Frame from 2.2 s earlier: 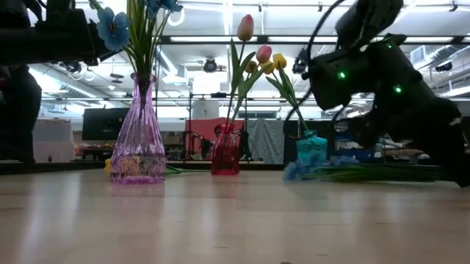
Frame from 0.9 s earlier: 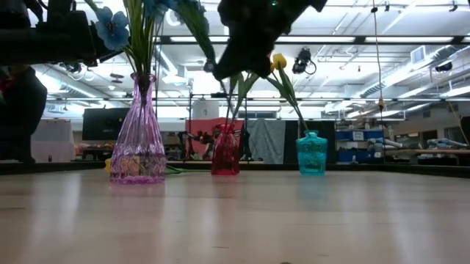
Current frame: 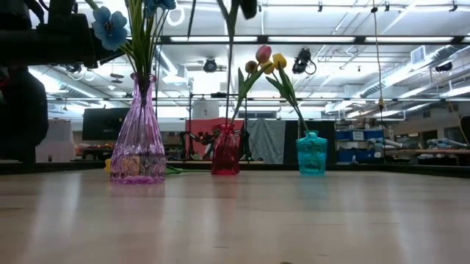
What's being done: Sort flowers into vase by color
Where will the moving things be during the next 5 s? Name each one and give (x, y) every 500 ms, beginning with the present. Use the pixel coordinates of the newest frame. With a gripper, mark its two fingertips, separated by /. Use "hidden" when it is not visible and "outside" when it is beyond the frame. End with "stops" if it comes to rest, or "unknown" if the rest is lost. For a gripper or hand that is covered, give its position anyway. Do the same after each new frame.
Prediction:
blue flower bunch: hidden hidden hidden hidden hidden (223, 4) hidden (220, 7) (202, 7) (198, 6) (198, 4)
pale pink tulip: (231, 29) (214, 114) (209, 168) (213, 172) stops
robot's left gripper: (135, 47)/(137, 45) (135, 44)/(136, 40) (135, 45)/(136, 42) (136, 42)/(136, 38) (135, 42)/(136, 38) (137, 44)/(134, 40) (135, 77)/(126, 70) (134, 81)/(126, 72) (164, 69)/(164, 66) (179, 63)/(178, 58) (184, 59)/(184, 55)
robot's right gripper: outside (202, 3)/(202, 4) (205, 11)/(205, 13) (201, 16)/(201, 18) (193, 13)/(193, 15) (191, 13)/(191, 15) (207, 20)/(206, 21) (194, 19)/(193, 21) (185, 44)/(186, 45) (183, 40)/(184, 41) (182, 37)/(182, 39)

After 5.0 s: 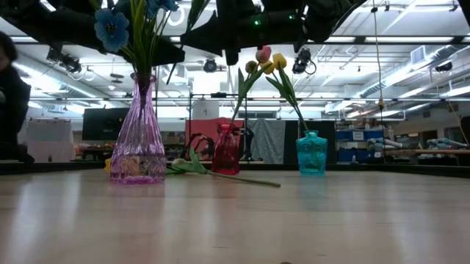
blue flower bunch: (198, 4) hidden hidden hidden hidden (153, 6) (154, 9) (156, 13) (157, 15) (159, 17) (161, 18)
robot's left gripper: (184, 59)/(184, 55) (184, 56)/(184, 56) (154, 23)/(154, 23) (133, 25)/(132, 25) (137, 30)/(137, 29) (146, 22)/(145, 21) (159, 41)/(159, 40) (159, 64)/(158, 63) (162, 74)/(158, 69) (164, 75)/(158, 68) (166, 78)/(161, 71)
robot's right gripper: (182, 37)/(182, 39) (181, 35)/(183, 41) (198, 31)/(201, 43) (211, 58)/(212, 70) (210, 56)/(211, 69) (209, 58)/(211, 70) (210, 59)/(211, 71) (211, 63)/(212, 74) (211, 62)/(212, 74) (192, 89)/(194, 98) (143, 111)/(158, 119)

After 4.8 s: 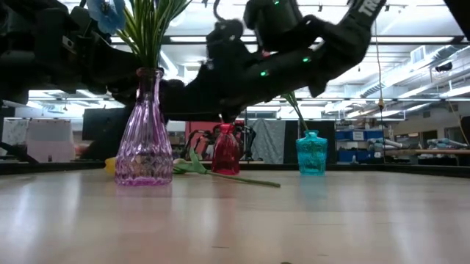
blue flower bunch: (159, 18) (163, 18) (161, 16) (164, 15) (171, 15) (171, 16) (170, 18) (169, 23) (167, 29) (160, 31) (149, 29)
blue flower bunch: (141, 38) (148, 40) (155, 36) (164, 35) (175, 36) (176, 37) (176, 37) (174, 37) (171, 37) (164, 37) (153, 36)
purple glass vase: (145, 133) (149, 133) (155, 133) (164, 133) (174, 133) (175, 133) (175, 133) (175, 133) (174, 133) stops
robot's left gripper: (164, 75)/(158, 68) (166, 78)/(161, 71) (163, 75)/(156, 69) (160, 61)/(152, 53) (168, 31)/(162, 19) (198, 18)/(191, 1) (201, 11)/outside (194, 32)/(193, 31) (189, 49)/(187, 47) (184, 59)/(182, 57) (183, 56)/(172, 44)
robot's right gripper: (162, 108)/(171, 116) (125, 131)/(143, 137) (135, 136)/(141, 143) (164, 130)/(158, 135) (165, 134)/(161, 138) (164, 135)/(162, 138) (164, 135)/(162, 138) (163, 134)/(161, 137) stops

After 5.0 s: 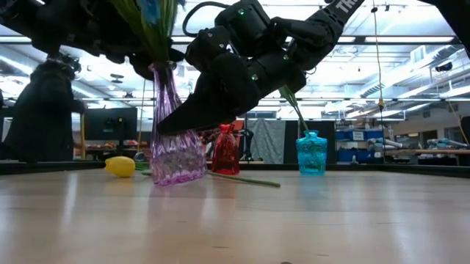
blue flower bunch: (149, 29) (154, 26) (161, 28) (166, 31) (170, 33) (172, 34) stops
blue flower bunch: (153, 36) (157, 31) (160, 33) (158, 37) (162, 39) stops
pale pink tulip: (213, 172) (213, 172) (213, 172) (213, 172) (213, 172) (213, 172) (213, 172) (213, 163) (215, 119) (216, 76) (213, 47)
purple glass vase: (174, 130) (169, 126) (169, 127) (167, 132) stops
yellow tulip: (156, 168) (156, 168) (156, 168) (156, 168) (156, 168) (156, 168) (156, 168) (156, 168) (160, 168) (163, 169) (165, 169)
robot's left gripper: (183, 56)/(172, 44) (176, 31)/(163, 15) (173, 23)/(168, 18) (174, 37)/(172, 36) (171, 30)/(158, 15) (153, 44)/(136, 29) (151, 60)/(140, 49) (146, 61)/(137, 50) (143, 59)/(133, 46) (144, 61)/(135, 50) (142, 30)/(141, 22)
robot's right gripper: (162, 131)/(160, 135) (154, 119)/(154, 124) (154, 118)/(154, 124) (152, 116)/(153, 121) (154, 117)/(155, 123) (196, 113)/(198, 119) (210, 171)/(224, 168) (216, 181)/(220, 180) (247, 137)/(247, 137) (232, 83)/(233, 83) (212, 54)/(212, 54)

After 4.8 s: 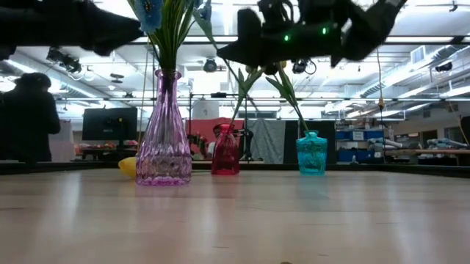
pale pink tulip: (217, 50) (207, 44) (201, 50) (200, 63) (199, 60) (200, 64) (201, 69) (202, 73) (203, 77) stops
pink tulip: (244, 97) (244, 97) (244, 97) (244, 97) (244, 97) (244, 97) (246, 97) (251, 98) stops
red glass vase: (225, 151) (225, 151) (225, 151) (225, 151) (225, 151) (225, 151) (229, 151) (236, 151) (241, 151) stops
robot's left gripper: (144, 35)/(140, 26) (143, 49)/(142, 43) (143, 53)/(143, 48) (143, 55)/(142, 49) (143, 54)/(142, 48) (143, 54)/(142, 49) (143, 55)/(142, 50) stops
robot's right gripper: (219, 54)/(219, 54) (203, 48)/(204, 48) (202, 54)/(202, 54) (203, 67)/(204, 67) (197, 61)/(198, 61) (200, 59)/(200, 59) (200, 78)/(201, 78) (207, 82)/(216, 79) (230, 82)/(239, 78) (207, 66)/(215, 60) (194, 77)/(201, 71)

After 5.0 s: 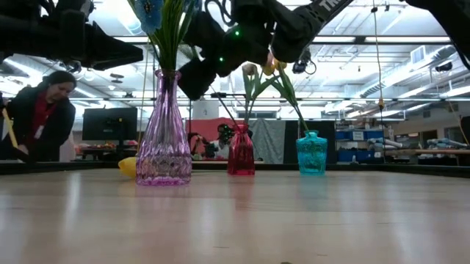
pale pink tulip: (205, 79) (206, 83) (207, 87) (208, 89) (210, 91) (212, 92) (211, 73) (222, 57) (248, 46) (263, 43) (260, 50)
pink tulip: (254, 98) (253, 98) (253, 98) (253, 98) (253, 98) (253, 98) (270, 100) stops
red glass vase: (241, 151) (241, 151) (241, 151) (241, 151) (241, 151) (241, 151) (263, 151) stops
robot's right gripper: (194, 77)/(201, 71) (195, 76)/(201, 70) (199, 79)/(205, 74) (198, 77)/(206, 72) (201, 87)/(212, 79) (205, 89)/(209, 86) (209, 81)/(212, 80) (212, 62)/(213, 62) (238, 41)/(239, 41) (259, 29)/(260, 30) (254, 31)/(255, 31)

